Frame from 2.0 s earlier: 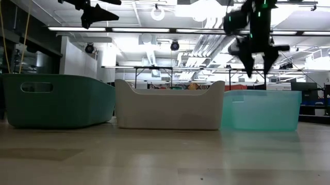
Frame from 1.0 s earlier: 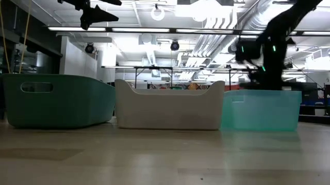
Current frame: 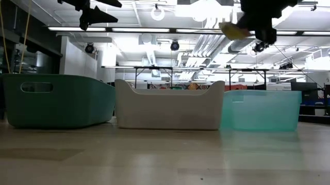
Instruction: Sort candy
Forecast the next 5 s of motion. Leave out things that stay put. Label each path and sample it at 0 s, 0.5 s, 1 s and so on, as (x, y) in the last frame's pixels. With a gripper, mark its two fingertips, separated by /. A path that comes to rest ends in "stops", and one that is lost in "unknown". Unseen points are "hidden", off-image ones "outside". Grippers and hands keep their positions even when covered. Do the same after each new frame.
yellow candy packet: (235, 31) (240, 67) (237, 69) (230, 70) hidden hidden hidden hidden hidden hidden hidden
robot's left gripper: (118, 20)/(121, 7) (118, 20)/(121, 7) (118, 20)/(121, 7) (116, 24)/(120, 12) stops
robot's right gripper: (235, 33)/(235, 33) (241, 67)/(245, 75) (232, 51)/(236, 65) (245, 68)/(247, 73) (281, 48)/(274, 62) outside outside outside outside outside outside

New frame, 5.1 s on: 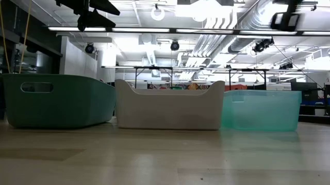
robot's left gripper: (115, 25)/(119, 15) (115, 25)/(119, 15) (115, 25)/(119, 15) (115, 25)/(119, 15) (116, 22)/(120, 10) (94, 54)/(102, 55) (86, 92)/(95, 95) (83, 107)/(91, 111) (96, 90)/(96, 90) (125, 32)/(125, 32) (145, 17)/(145, 17)
robot's right gripper: outside (232, 28)/(232, 28) (234, 67)/(233, 68) (235, 55)/(229, 60) (245, 48)/(238, 57) (235, 35)/(234, 43) (231, 33)/(233, 43) (229, 34)/(232, 43) (225, 33)/(229, 41) (205, 16)/(210, 28) outside/(187, 4)

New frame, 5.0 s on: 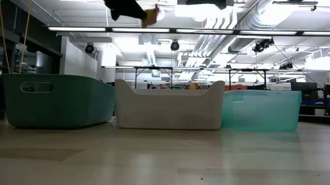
yellow candy packet: (150, 17) (167, 20) (167, 20) (177, 21) (217, 38) (249, 82) (264, 121) (264, 125) stops
robot's left gripper: (145, 17)/(145, 17) (162, 20)/(162, 20) (162, 21)/(162, 21) (157, 21)/(157, 19) (115, 34)/(118, 30) (114, 31)/(117, 24) (112, 26)/(113, 16) (6, 26)/outside outside outside outside
robot's right gripper: outside/(187, 4) (165, 9)/(176, 28) (167, 12)/(172, 21) (173, 15)/(173, 15) (226, 39)/(226, 39) (242, 70)/(243, 70) (229, 51)/(236, 60) (212, 47)/(220, 55) (212, 51)/(220, 57) (214, 52)/(221, 58) (208, 48)/(215, 55)

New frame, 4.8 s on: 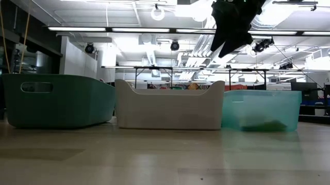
yellow candy packet: hidden (93, 11) (121, 13) (149, 15) (155, 17) (164, 12) (219, 44) (240, 92) (250, 115) stops
robot's left gripper: outside (94, 11)/(94, 10) (146, 17)/(146, 17) (156, 12)/(156, 12) (156, 14)/(156, 14) (153, 15)/(154, 10) (115, 39)/(116, 32) (116, 43)/(118, 36) (115, 42)/(117, 34) (91, 61)/(97, 62) (80, 100)/(88, 101)
robot's right gripper: (213, 51)/(220, 58) (196, 32)/(203, 45) outside/(180, 15) outside/(165, 16) (156, 4)/(160, 20) (160, 10)/(160, 12) (230, 41)/(230, 41) (242, 80)/(242, 81) (233, 62)/(239, 72) (213, 42)/(221, 53) (216, 45)/(224, 55)

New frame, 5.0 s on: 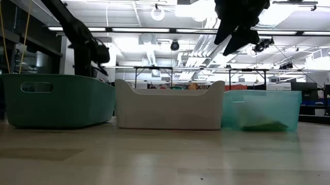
yellow candy packet: hidden hidden hidden hidden hidden hidden hidden (111, 61) (128, 23) (150, 20) (154, 18)
robot's left gripper: (80, 100)/(88, 101) (81, 109)/(88, 111) (81, 117)/(84, 118) (94, 116)/(94, 116) (94, 99)/(94, 99) (87, 108)/(94, 109) (85, 115)/(90, 116) (106, 78)/(106, 78) (132, 22)/(132, 22) (154, 16)/(154, 16) (159, 11)/(159, 11)
robot's right gripper: (216, 45)/(224, 55) (219, 47)/(227, 57) (219, 47)/(227, 57) (220, 45)/(228, 56) (216, 44)/(225, 55) (215, 43)/(224, 54) (215, 43)/(224, 54) (210, 41)/(220, 52) outside/(178, 8) (156, 3)/(162, 20) (159, 13)/(162, 21)

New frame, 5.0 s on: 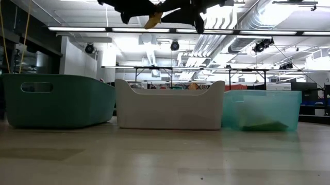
yellow candy packet: (154, 18) (156, 20) (221, 49) (239, 82) (241, 94) (242, 107) (243, 114) stops
red candy packet: hidden hidden hidden hidden hidden hidden hidden hidden hidden (124, 54) (122, 24)
robot's left gripper: (159, 11)/(159, 11) (153, 18)/(154, 14) (118, 44)/(120, 39) (120, 46)/(123, 39) (117, 46)/(122, 40) (82, 70)/(89, 72) (80, 102)/(87, 105) (76, 114)/(83, 116) (89, 106)/(89, 106) (130, 50)/(130, 50) (131, 15)/(131, 15)
robot's right gripper: (159, 13)/(162, 21) (164, 17)/(164, 17) (229, 46)/(229, 46) (246, 78)/(246, 78) (241, 71)/(249, 79) (227, 62)/(234, 68) (213, 59)/(223, 67) (214, 61)/(223, 68) (217, 63)/(224, 69) (203, 50)/(208, 56) outside/(187, 4)

